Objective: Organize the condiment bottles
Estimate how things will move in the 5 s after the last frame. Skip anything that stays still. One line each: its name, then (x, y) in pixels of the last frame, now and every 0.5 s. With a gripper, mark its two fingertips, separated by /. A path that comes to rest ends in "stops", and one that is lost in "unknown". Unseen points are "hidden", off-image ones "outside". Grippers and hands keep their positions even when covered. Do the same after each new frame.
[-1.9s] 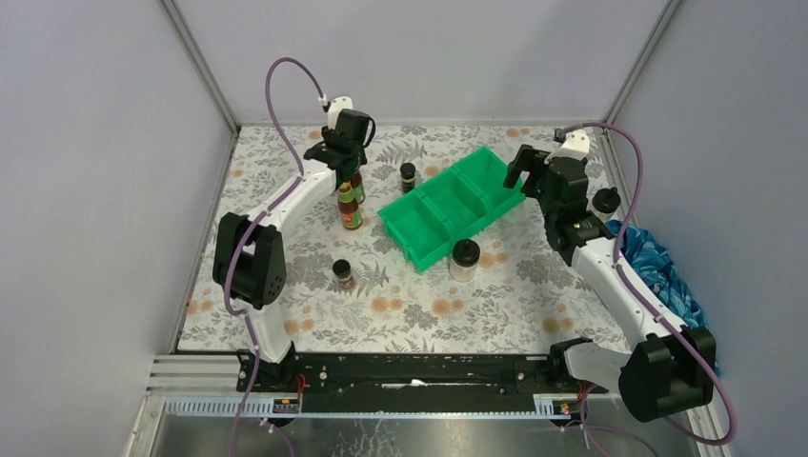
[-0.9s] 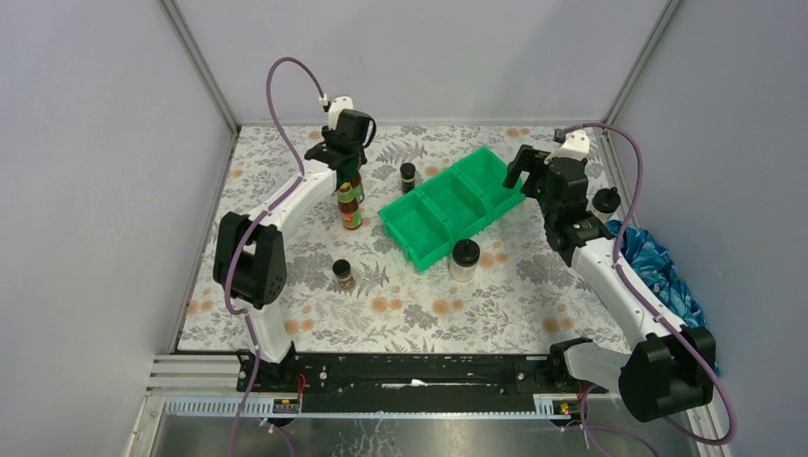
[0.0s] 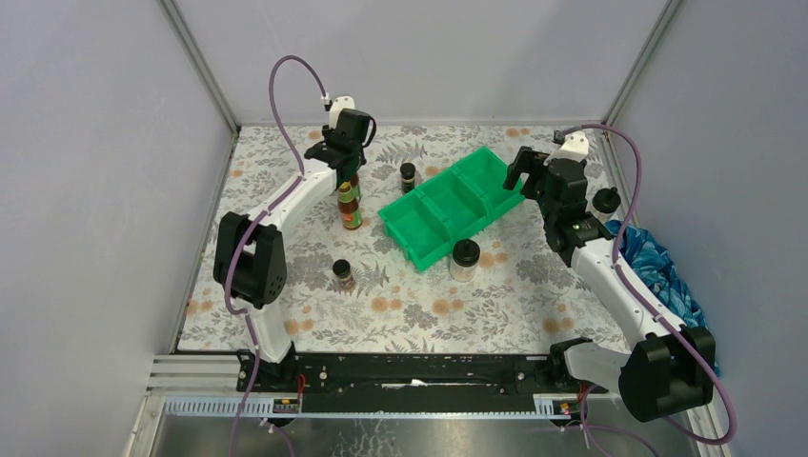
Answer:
yellow-capped sauce bottle: (353, 181) (352, 179) (353, 174) (355, 168) (359, 164) (365, 160) (372, 158) (380, 161) (389, 177) (396, 187) (400, 197)
robot's left gripper: (338, 154)/(350, 151) (338, 151)/(350, 149) (340, 144)/(353, 142) (344, 136)/(357, 134) (350, 129)/(363, 128) (356, 127)/(370, 126) (360, 123)/(375, 122) (367, 124)/(383, 124) (379, 140)/(395, 141) (388, 151)/(404, 153) (395, 164)/(410, 166)

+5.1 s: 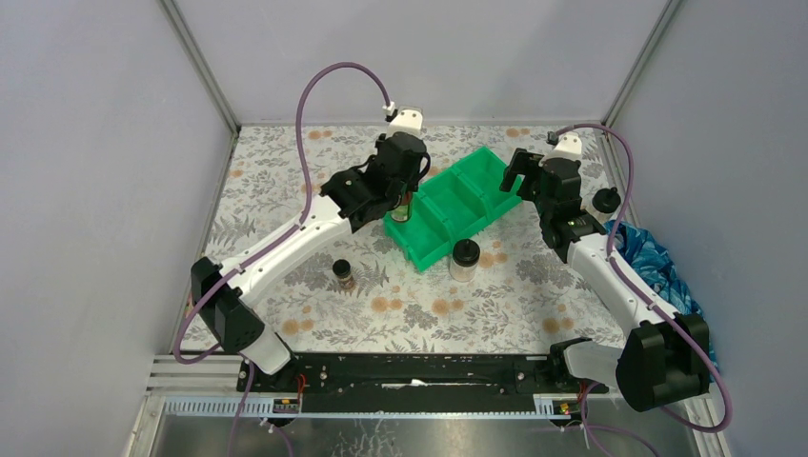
robot's left gripper: (396, 165)/(411, 167) (403, 167)/(417, 170) (405, 172)/(420, 175) (404, 174)/(418, 176) (402, 170)/(417, 173) (401, 172)/(415, 174) (401, 173)/(415, 176) (402, 174)/(415, 176) (402, 177)/(416, 180) stops

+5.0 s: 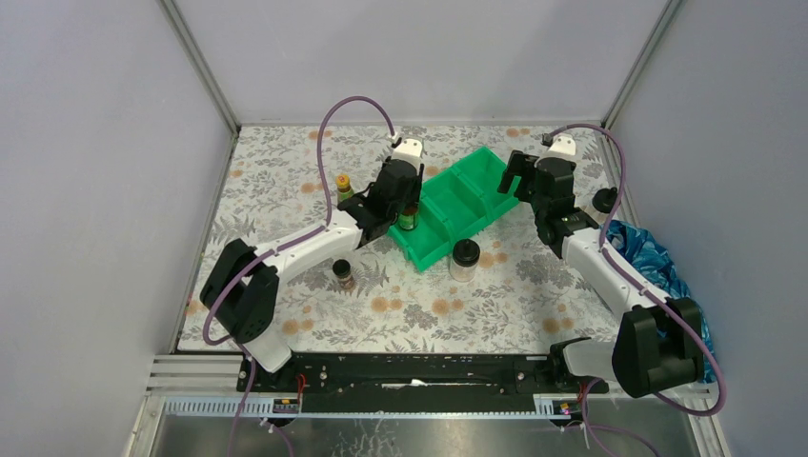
robot's left gripper: (404, 180)/(417, 182) (405, 179)/(418, 182) (405, 178)/(418, 180) (405, 177)/(418, 180) (400, 176)/(421, 180) (396, 172)/(423, 176) (371, 150)/(406, 149) (361, 159)/(395, 154) (363, 161)/(398, 156) (367, 158)/(402, 154) (385, 117)/(419, 112)
robot's right gripper: (505, 173)/(540, 180) (504, 174)/(539, 181) (504, 174)/(539, 181) (504, 174)/(539, 181) (504, 174)/(539, 181) (504, 174)/(538, 181) (494, 159)/(529, 165) (456, 147)/(484, 150) (428, 156)/(452, 156) (416, 154)/(437, 153) (421, 157)/(445, 156)

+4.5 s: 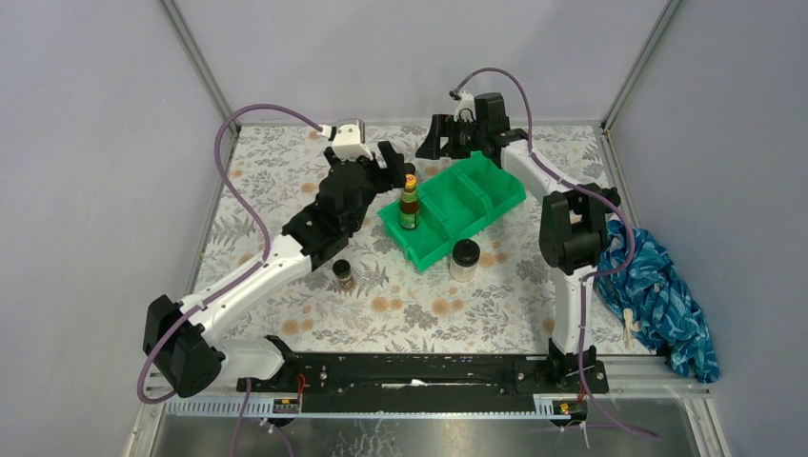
robot's left gripper: (367, 157)/(402, 154) (383, 117)/(417, 112) (374, 138)/(402, 130) (381, 145)/(408, 140) (394, 156)/(420, 156) (393, 158)/(419, 159) (392, 162)/(418, 163) (393, 163)/(417, 165) (393, 167)/(417, 168) stops
robot's right gripper: (415, 154)/(437, 153) (422, 157)/(447, 156) (450, 162)/(481, 164) (461, 148)/(494, 154) stops

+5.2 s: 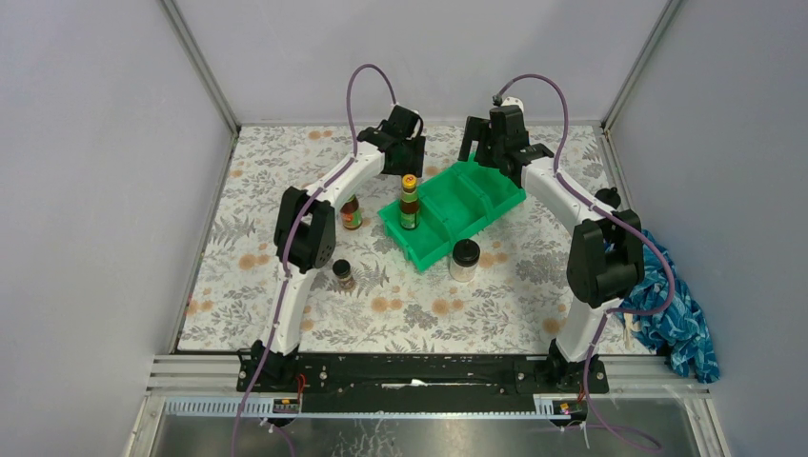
small black-capped spice jar: hidden hidden hidden hidden hidden (407, 177) (405, 172) (403, 166) (401, 160) (405, 156) (415, 149)
robot's left gripper: (396, 171)/(417, 173) (399, 170)/(418, 172) (401, 170)/(416, 172) (401, 170)/(416, 172) (401, 170)/(415, 171) (399, 169)/(414, 171) (397, 163)/(412, 165) (395, 160)/(410, 161) (393, 151)/(409, 152) (397, 148)/(412, 150) (406, 138)/(423, 140)

